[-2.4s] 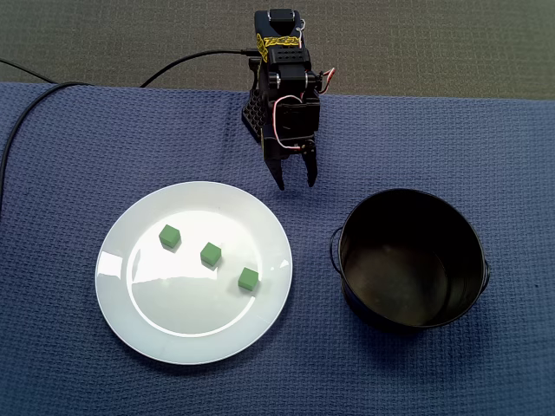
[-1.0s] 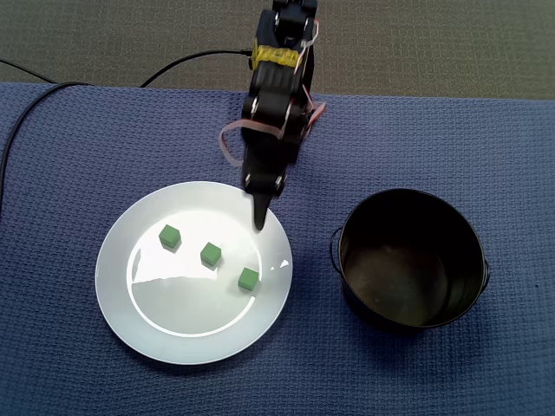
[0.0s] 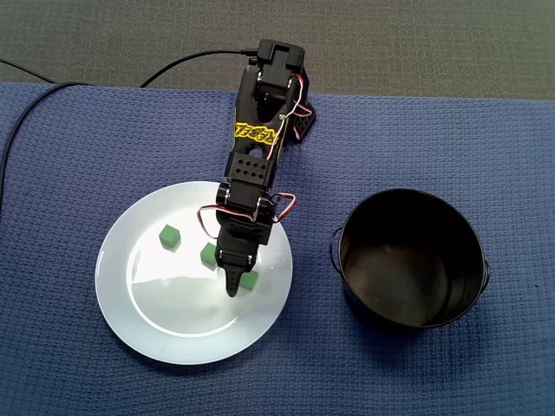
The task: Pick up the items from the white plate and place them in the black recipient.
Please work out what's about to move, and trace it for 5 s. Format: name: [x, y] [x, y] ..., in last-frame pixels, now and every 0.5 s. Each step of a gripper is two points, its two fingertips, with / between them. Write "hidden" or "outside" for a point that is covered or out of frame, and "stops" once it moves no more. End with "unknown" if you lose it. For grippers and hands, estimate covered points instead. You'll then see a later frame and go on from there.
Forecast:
green cube: [248, 279] [248, 279] [272, 261] [313, 231] [372, 227] [396, 237] [389, 246] stops
gripper: [241, 266]/[234, 282] [246, 267]/[240, 281] [250, 266]/[249, 269] [246, 244]/[246, 246] [393, 219]/[396, 220] [393, 237]/[409, 243] [291, 216]/[305, 230] [230, 208]/[221, 231] [218, 236]/[204, 254] [221, 247]/[211, 260] [221, 247]/[214, 256]

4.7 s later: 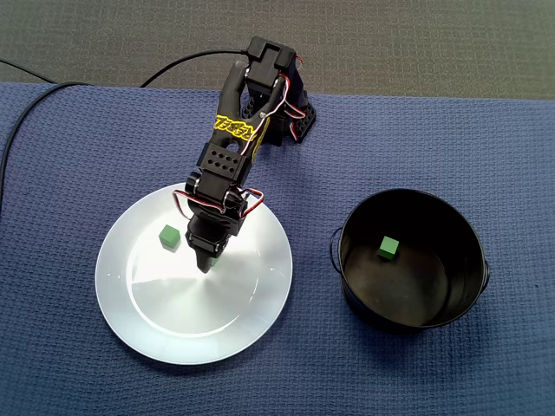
green cube: [211, 254] [210, 252] [225, 244] [308, 224] [394, 250] [401, 273] [403, 281] stops
gripper: [221, 247]/[212, 258] [219, 245]/[216, 250] [215, 235]/[213, 237] [325, 207]/[327, 209] [387, 246]/[390, 247] [364, 231]/[381, 235] [207, 183]/[202, 199] [166, 205]/[149, 218] [171, 223]/[157, 235] [175, 228]/[166, 236] [175, 228]/[171, 232]

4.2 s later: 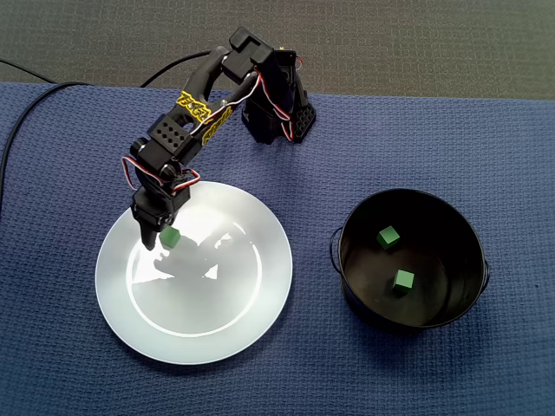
green cube: [169, 236] [170, 235] [170, 235] [168, 232] [196, 218] [361, 223] [380, 263] [378, 280] stops
gripper: [171, 227]/[159, 238] [174, 228]/[168, 235] [175, 228]/[173, 230] [175, 227]/[173, 229] [183, 204]/[182, 206] [366, 219]/[368, 220] [385, 241]/[402, 247] [335, 199]/[362, 199] [276, 204]/[299, 207] [270, 192]/[282, 194] [272, 183]/[274, 183]

